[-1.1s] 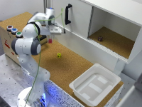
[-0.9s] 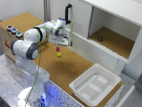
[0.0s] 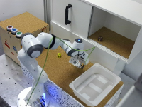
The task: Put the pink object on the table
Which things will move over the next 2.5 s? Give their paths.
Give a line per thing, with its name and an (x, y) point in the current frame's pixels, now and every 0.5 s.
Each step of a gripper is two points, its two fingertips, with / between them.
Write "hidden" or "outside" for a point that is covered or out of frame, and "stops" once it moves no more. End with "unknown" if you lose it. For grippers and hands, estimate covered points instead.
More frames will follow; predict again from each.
gripper: (81, 63)/(78, 62) (87, 63)/(84, 61) (86, 63)/(80, 59) (75, 57)/(68, 52) (63, 54)/(56, 51) (59, 52)/(52, 50)

